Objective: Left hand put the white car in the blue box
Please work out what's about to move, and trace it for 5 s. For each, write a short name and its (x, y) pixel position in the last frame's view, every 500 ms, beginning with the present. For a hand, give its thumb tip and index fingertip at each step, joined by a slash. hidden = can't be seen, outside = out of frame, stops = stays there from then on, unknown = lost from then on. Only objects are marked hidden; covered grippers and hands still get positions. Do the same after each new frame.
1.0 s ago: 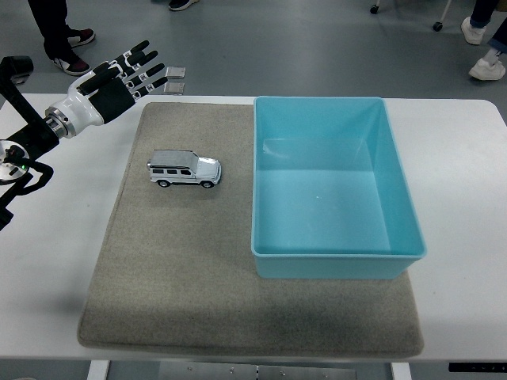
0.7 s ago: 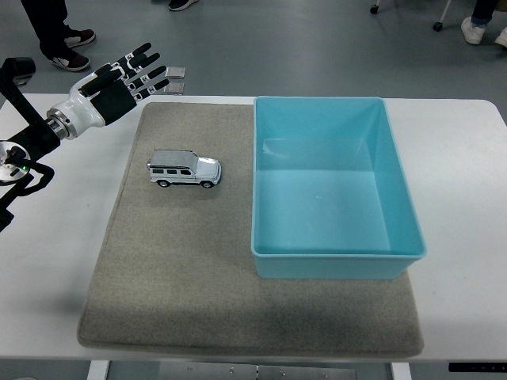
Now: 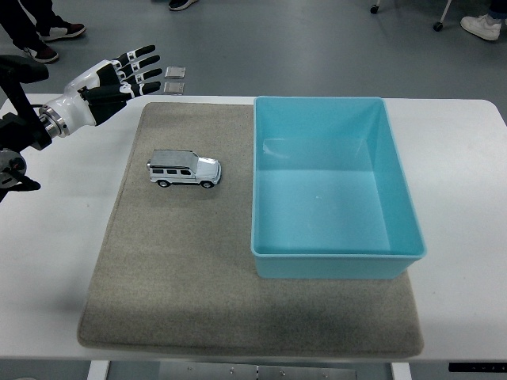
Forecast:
white toy car: (185, 169) (185, 169) (185, 169) (185, 169) (184, 168) (179, 163) (175, 129) (260, 102) (305, 140) (313, 168) (334, 183)
black and white robot hand: (159, 85)/(154, 47) (158, 133)/(166, 73) (166, 174)/(187, 110) (173, 184)/(194, 134) (181, 180)/(198, 151) (178, 174)/(194, 147) (173, 142)/(192, 112) (254, 115)/(278, 84) (300, 152)/(322, 128) (310, 178)/(328, 156) (311, 175)/(345, 111)

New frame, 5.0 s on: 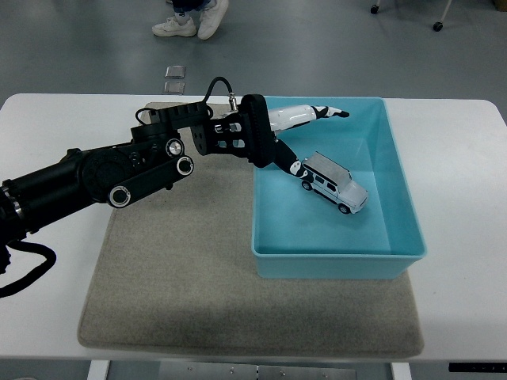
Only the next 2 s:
white toy car: (334, 183) (343, 189) stops
black and white robot hand: (313, 179)/(349, 115) (266, 83)/(268, 35) (170, 69)/(195, 33) (126, 70)/(163, 43) (123, 73)/(160, 47)

